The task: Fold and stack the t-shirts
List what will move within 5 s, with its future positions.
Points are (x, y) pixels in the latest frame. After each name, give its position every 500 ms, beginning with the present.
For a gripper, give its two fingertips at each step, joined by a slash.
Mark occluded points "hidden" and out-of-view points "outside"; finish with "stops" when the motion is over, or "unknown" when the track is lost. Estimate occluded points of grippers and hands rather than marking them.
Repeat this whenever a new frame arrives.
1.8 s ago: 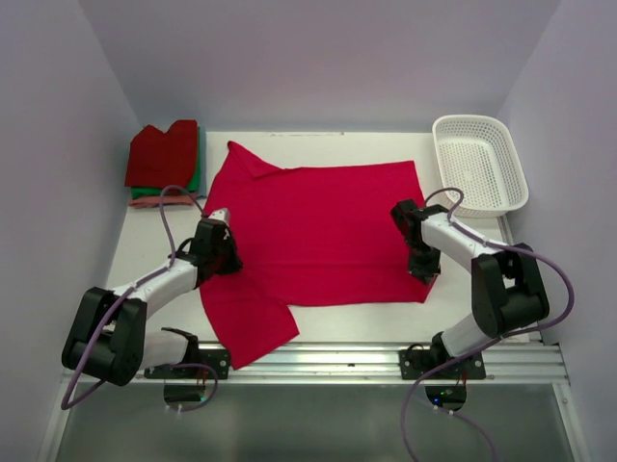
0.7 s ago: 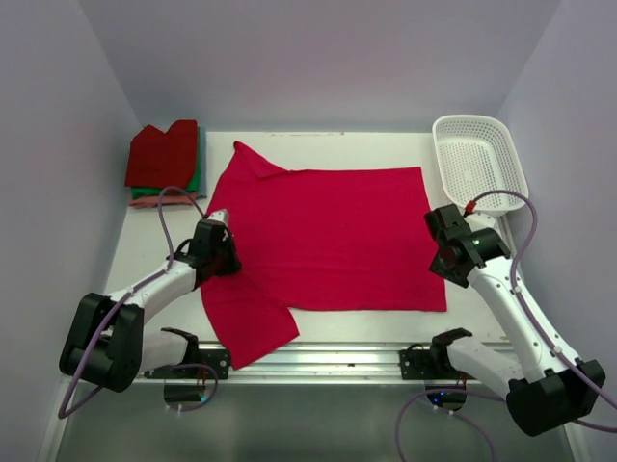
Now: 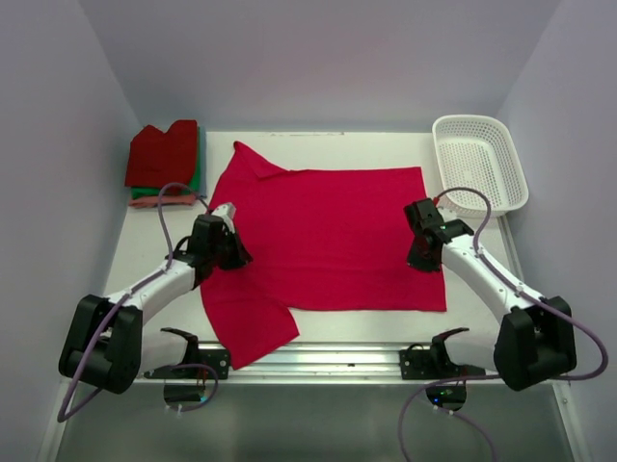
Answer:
crimson t-shirt: (311, 246) (311, 245) (309, 219) (308, 210) stops
robot's left gripper: (251, 258)/(251, 258) (251, 240)/(251, 240) (253, 212)/(253, 212) (247, 192)/(252, 191) (239, 279)/(246, 279) (245, 306)/(261, 308) (235, 313)/(253, 315) (242, 315)/(245, 315) (228, 310)/(257, 312) (236, 307)/(248, 308) (245, 305)/(245, 305)
robot's right gripper: (419, 268)/(419, 268) (394, 241)/(394, 241) (387, 212)/(387, 212) (380, 206)/(403, 211) (390, 219)/(414, 225) (387, 230)/(411, 236) (387, 234)/(412, 239) (391, 233)/(414, 238) (392, 236)/(415, 241) (393, 237)/(415, 241) (407, 246)/(420, 249)

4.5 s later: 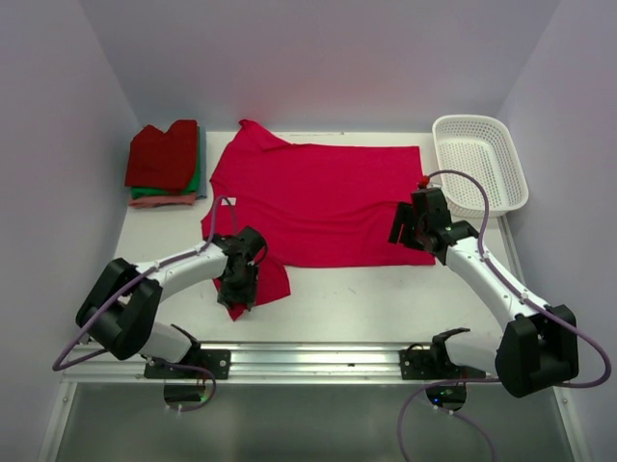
crimson t-shirt: (308, 210) (309, 209) (310, 209) (311, 208) (312, 208) (314, 209) (317, 209) (318, 204) (323, 197) stops
robot's left gripper: (235, 307)/(250, 308) (245, 305)/(245, 305) (242, 290)/(242, 290) (242, 290)/(242, 290) (241, 289)/(241, 289) (236, 288)/(236, 288) (235, 274)/(235, 274) (238, 248)/(238, 248) (240, 215)/(240, 215) (242, 206)/(242, 206) (241, 195)/(241, 195)
robot's right gripper: (393, 236)/(415, 241) (405, 244)/(419, 248) (421, 255)/(444, 268) (429, 257)/(444, 268) (433, 259)/(433, 259) (440, 260)/(440, 260) (442, 255)/(442, 255) (435, 228)/(435, 228) (435, 218)/(435, 218) (435, 212)/(435, 212) (434, 212)/(434, 212)

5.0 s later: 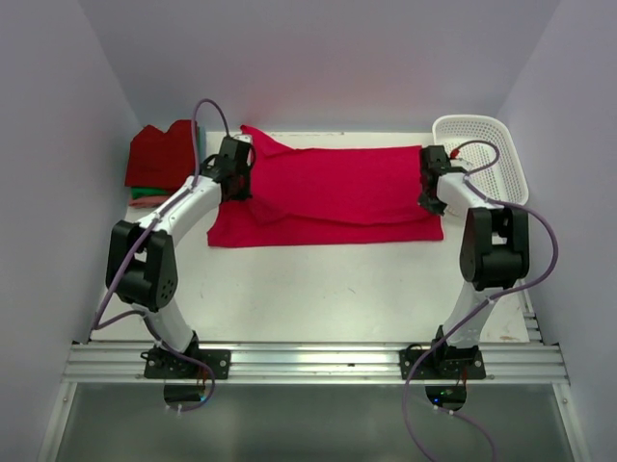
crimson t-shirt: (323, 193) (323, 193) (323, 193) (323, 193) (322, 199) (320, 215) (317, 234) stops
robot's left gripper: (241, 195)/(241, 195) (220, 193)/(253, 192) (248, 225)/(252, 225) (257, 226)/(257, 226) (257, 235)/(257, 235) (262, 262)/(262, 262) (249, 289)/(249, 289) (236, 251)/(256, 245) (232, 155)/(247, 148) (230, 156)/(239, 150) (223, 164)/(233, 156)
robot's right gripper: (434, 212)/(434, 212) (424, 202)/(447, 217) (425, 214)/(425, 214) (415, 224)/(415, 224) (417, 238)/(417, 238) (419, 249)/(419, 249) (425, 281)/(425, 281) (415, 249)/(425, 252) (394, 223)/(410, 227) (395, 240)/(411, 243) (396, 241)/(412, 245)

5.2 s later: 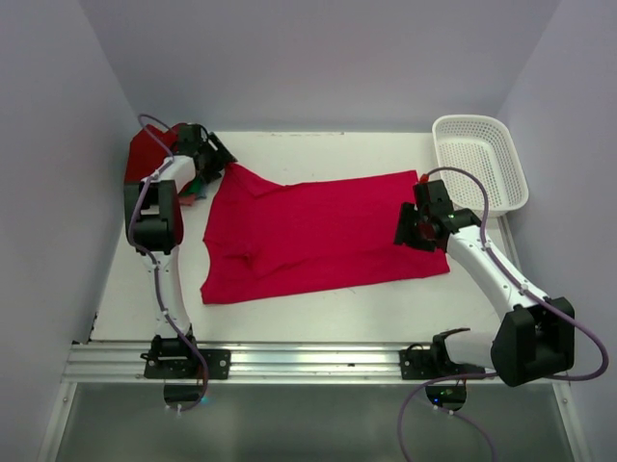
robot's left gripper: (220, 174)/(235, 160) (225, 168)/(231, 160) (227, 168)/(231, 163) (221, 171)/(228, 162) (220, 168)/(227, 157) (231, 164)/(231, 164) (231, 163)/(231, 163) (226, 148)/(226, 148) stops
robot's right gripper: (396, 242)/(412, 245) (397, 242)/(413, 245) (399, 242)/(414, 246) (399, 243)/(414, 246) (399, 243)/(414, 246) (400, 243)/(414, 246) (399, 240)/(417, 244) (392, 172)/(417, 179) (401, 167)/(421, 173) (409, 173)/(419, 176) (414, 176)/(414, 176)

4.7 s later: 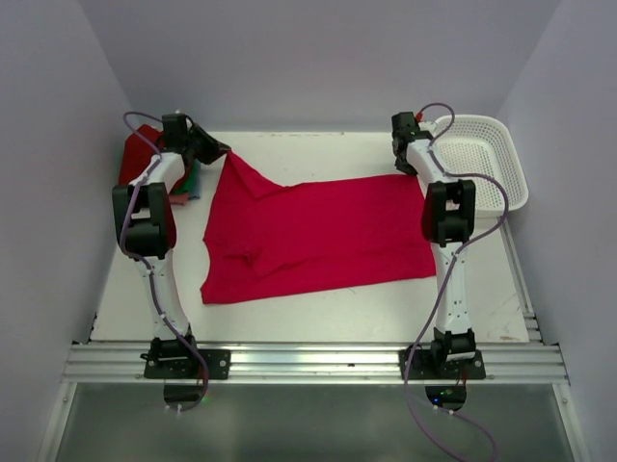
robot's left gripper: (229, 148)/(229, 148) (230, 147)/(230, 147) (224, 141)/(224, 141) (225, 171)/(225, 171) (225, 132)/(225, 132) (215, 150)/(230, 133) (201, 181)/(221, 168) (197, 233)/(219, 223) (204, 253)/(221, 244) stops
robot's right gripper: (412, 174)/(415, 175) (416, 179)/(416, 179) (426, 174)/(426, 174) (426, 186)/(426, 186) (422, 164)/(423, 165) (408, 177)/(435, 186) (321, 189)/(338, 186) (239, 250)/(255, 235) (243, 252)/(258, 236) (252, 247)/(258, 241) (259, 237)/(262, 234)

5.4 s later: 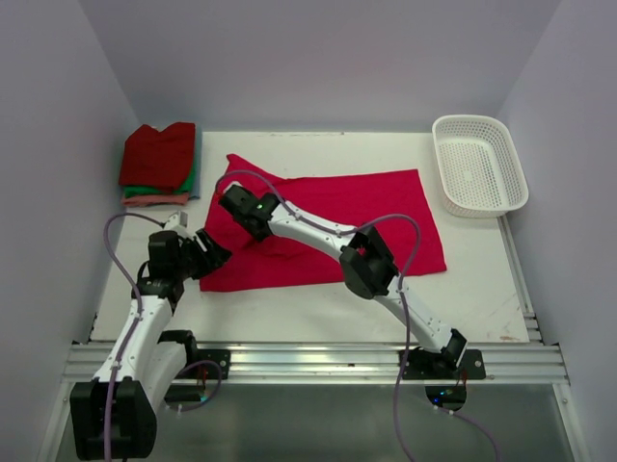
robot's left gripper: (215, 261)/(230, 253) (226, 265)/(241, 258) (228, 265)/(244, 259) (229, 266)/(242, 260) (237, 273)/(237, 273) (236, 272)/(236, 272) (236, 273)/(236, 273) (244, 232)/(244, 232) (258, 230)/(275, 230) (251, 237)/(265, 237) (253, 232)/(254, 232)
robot's right gripper: (265, 230)/(272, 223) (279, 220)/(286, 214) (303, 203)/(306, 200) (253, 220)/(253, 220) (254, 244)/(254, 244) (278, 237)/(278, 237) (288, 230)/(288, 230) (294, 229)/(294, 229) (293, 233)/(293, 233) stops

